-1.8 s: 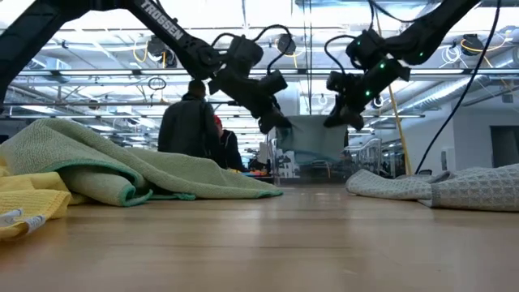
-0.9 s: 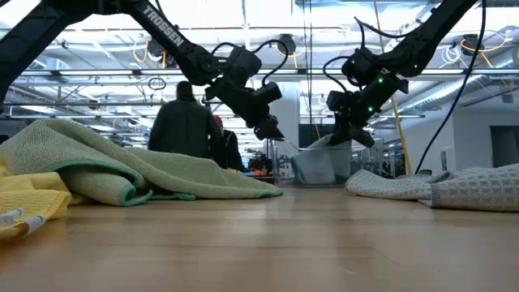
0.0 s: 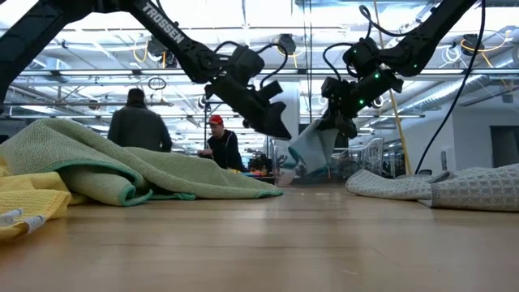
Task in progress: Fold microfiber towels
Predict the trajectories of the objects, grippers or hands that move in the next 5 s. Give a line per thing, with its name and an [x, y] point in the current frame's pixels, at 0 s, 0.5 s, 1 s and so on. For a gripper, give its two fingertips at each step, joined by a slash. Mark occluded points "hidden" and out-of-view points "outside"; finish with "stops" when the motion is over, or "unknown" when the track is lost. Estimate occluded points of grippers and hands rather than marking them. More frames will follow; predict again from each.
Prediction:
light blue towel: [311, 149] [308, 147] [307, 144] [307, 144] [307, 143] [307, 147] [307, 153] [312, 158] [316, 156] [319, 152] [331, 170]
robot's left gripper: [288, 137]/[292, 137] [290, 127]/[295, 125] [289, 130]/[298, 129] [295, 128]/[303, 125] [291, 136]/[297, 135] [288, 128]/[288, 128] [281, 131]/[282, 131] [285, 139]/[285, 139] [284, 134]/[284, 134] [286, 127]/[286, 126] [283, 137]/[283, 136]
robot's right gripper: [319, 125]/[319, 124] [313, 122]/[313, 121] [313, 120]/[313, 119] [313, 120]/[313, 119] [312, 119]/[312, 118] [317, 127]/[317, 126] [325, 135]/[325, 134] [332, 148]/[332, 148] [341, 143]/[341, 143] [349, 143]/[348, 143] [353, 161]/[352, 162]

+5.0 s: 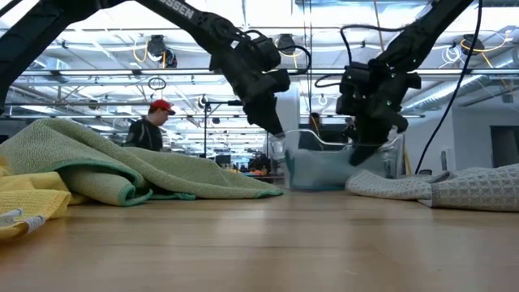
light blue towel: [331, 170] [331, 172] [334, 173] [334, 174] [346, 177] [349, 178] [349, 178] [346, 178] [335, 178] [341, 178] [341, 178]
clear plastic bin: [336, 162] [334, 162] [334, 162] [334, 162] [352, 162] [356, 161] [356, 161] [353, 161] [342, 161] stops
robot's left gripper: [283, 137]/[283, 136] [291, 133]/[292, 132] [277, 100]/[278, 100] [266, 95]/[267, 95] [277, 82]/[278, 81] [279, 73]/[281, 73] [280, 73]/[281, 72] [280, 72]/[282, 72] [280, 73]/[281, 72] [286, 77]/[286, 76] [290, 97]/[291, 96]
robot's right gripper: [353, 161]/[352, 162] [339, 157]/[337, 156] [325, 142]/[323, 140] [333, 156]/[333, 156] [340, 176]/[340, 176] [341, 141]/[341, 141] [351, 160]/[352, 160] [347, 176]/[347, 176] [336, 178]/[336, 178] [353, 122]/[353, 122] [395, 116]/[395, 116]

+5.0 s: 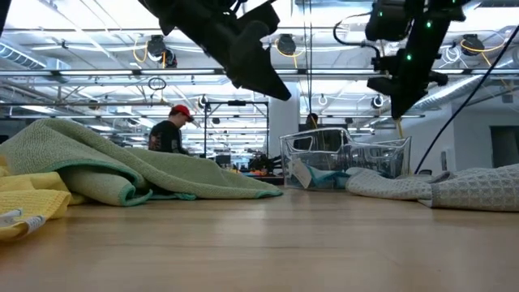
light blue towel: [341, 178] [324, 178] [314, 179] [312, 179] [312, 179] [312, 179] [323, 178] stops
clear plastic bin: [345, 161] [331, 161] [320, 163] [318, 162] [318, 162] [319, 162] [329, 162] stops
robot's left gripper: [290, 97]/[291, 96] [301, 99]/[301, 98] [301, 140]/[302, 139] [292, 138]/[294, 137] [243, 141]/[246, 141] [250, 149]/[252, 148] [262, 140]/[264, 140] [270, 131]/[273, 130] [255, 77]/[259, 74] [242, 88]/[247, 85] [235, 175]/[240, 176]
robot's right gripper: [395, 116]/[395, 116] [396, 142]/[396, 142] [389, 142]/[389, 142] [392, 143]/[392, 143] [372, 140]/[372, 140] [365, 137]/[365, 137] [369, 134]/[369, 134] [357, 121]/[357, 121] [346, 116]/[346, 116] [366, 122]/[366, 122] [373, 133]/[373, 133]

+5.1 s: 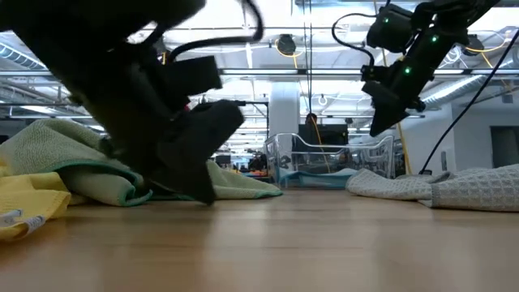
robot's left gripper: [209, 199]/[214, 200] [210, 76]/[214, 73] outside outside outside [190, 27]/[192, 24] [191, 24]/[193, 20] [190, 20]/[192, 16] [188, 27]/[190, 23] [153, 81]/[155, 78] [154, 143]/[158, 131]
robot's right gripper: [372, 132]/[372, 132] [370, 110]/[370, 110] [371, 108]/[371, 108] [371, 110]/[371, 110] [365, 121]/[365, 121] [375, 130]/[375, 130] [388, 136]/[388, 136] [383, 130]/[383, 130] [405, 121]/[405, 121] [398, 113]/[398, 113] [400, 91]/[400, 91]

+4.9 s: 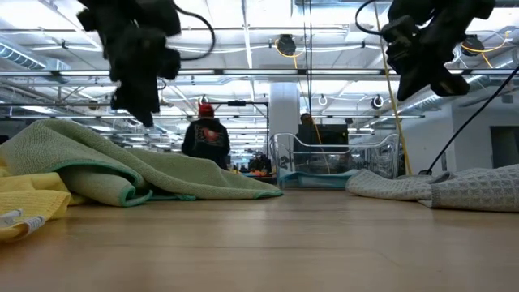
green towel: [122, 166] [122, 168] [135, 159] [130, 159] [120, 162] [109, 162] stops
gray waffle towel: [446, 187] [446, 187] [446, 187] [446, 187] [446, 187] [446, 187] [445, 188] [443, 188] [441, 188] [442, 190] [369, 146]
robot's left gripper: [151, 128]/[157, 115] [147, 178]/[148, 176] [166, 130]/[166, 130] [166, 88]/[166, 87] [130, 112]/[130, 112] [75, 120]/[77, 119] [86, 109]/[94, 100] [155, 75]/[160, 56] [153, 73]/[157, 52] [146, 76]/[154, 56] [187, 38]/[196, 6]
robot's right gripper: [400, 95]/[400, 95] [401, 88]/[401, 88] [355, 62]/[361, 71] [303, 76]/[314, 91] [349, 129]/[367, 140] [389, 157]/[410, 164] [408, 187]/[416, 190] [360, 97]/[360, 97] [417, 149]/[437, 154] [472, 190]/[480, 195] [359, 74]/[360, 75]

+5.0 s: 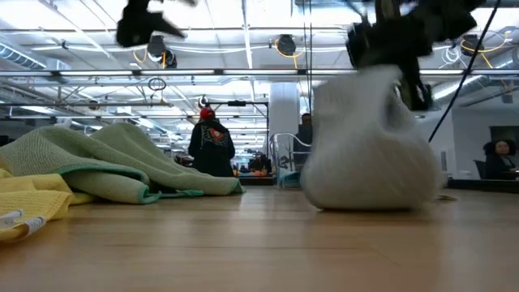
gray waffle towel: [369, 146] [339, 107] [346, 107] [348, 106] [346, 109] [316, 123] [296, 131] [269, 132] [233, 142] [210, 149] [206, 151]
robot's left gripper: [187, 38]/[196, 6] outside outside [305, 8]/outside outside outside outside [143, 3]/[143, 1] outside [17, 27]/[17, 26] [18, 32]/[17, 28]
robot's right gripper: [359, 74]/[360, 75] outside outside outside outside [397, 36]/[394, 60] [339, 46]/[339, 76] [273, 62]/[279, 90] [230, 108]/[244, 130] [245, 151]/[260, 165] [227, 154]/[248, 172]

